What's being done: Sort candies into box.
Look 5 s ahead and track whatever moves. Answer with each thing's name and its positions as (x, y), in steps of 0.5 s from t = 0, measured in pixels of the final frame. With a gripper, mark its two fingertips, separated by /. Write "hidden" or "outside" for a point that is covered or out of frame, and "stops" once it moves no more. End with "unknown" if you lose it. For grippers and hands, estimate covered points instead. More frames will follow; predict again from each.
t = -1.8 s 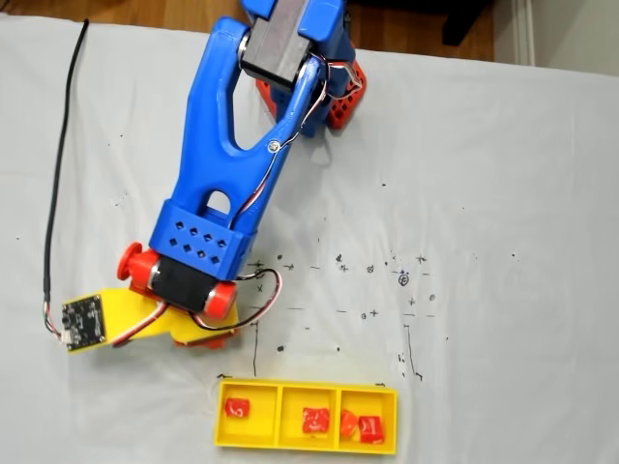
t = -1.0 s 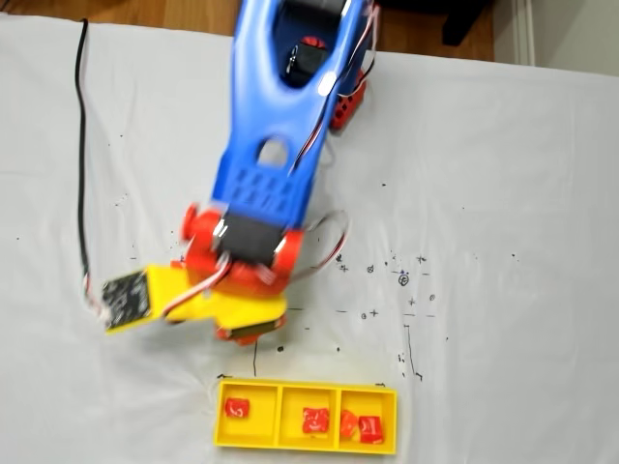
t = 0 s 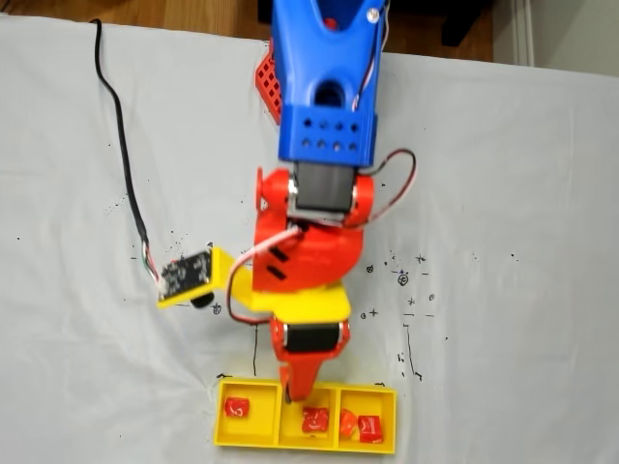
gripper: (325, 408)/(303, 408) (333, 429)/(312, 429) (340, 435)/(317, 436) (340, 438)/(279, 438) (311, 394)/(309, 394) (232, 324)/(232, 324) (172, 305)/(172, 305) (185, 297)/(123, 306) (183, 301)/(119, 313) (187, 304)/(127, 316) (188, 312)/(157, 319)

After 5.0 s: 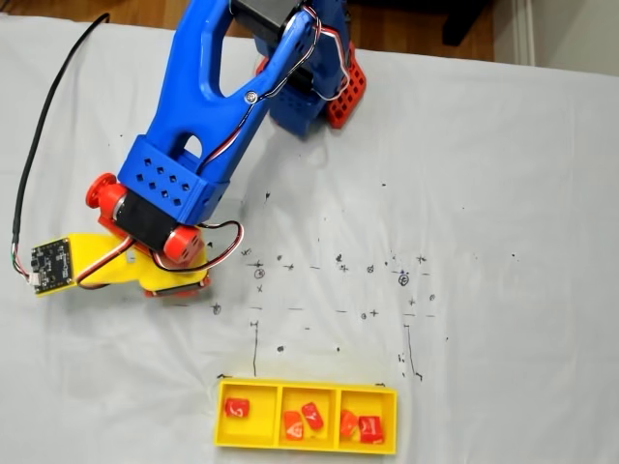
gripper: (188, 312)/(157, 319) (197, 328)/(178, 332) (240, 386)/(218, 385) (272, 432)/(249, 429) (280, 447)/(258, 444) (280, 449)/(259, 446) (280, 445)/(229, 438) (280, 446)/(232, 440) (304, 403)/(304, 403) (337, 322)/(337, 322) (332, 265)/(332, 265)

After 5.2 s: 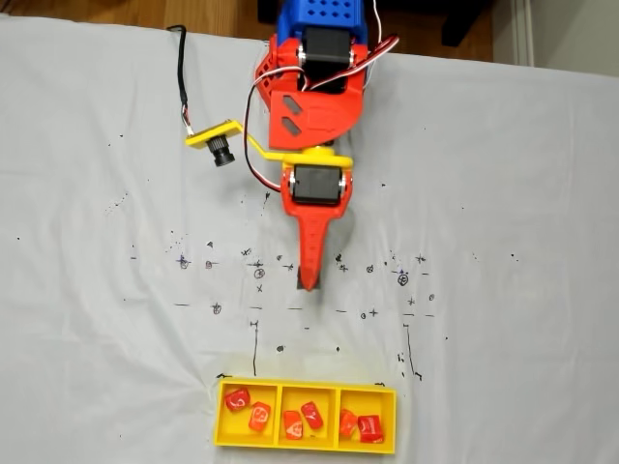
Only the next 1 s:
gripper: (332, 266)/(332, 266) (319, 255)/(311, 254) (305, 244)/(305, 244)

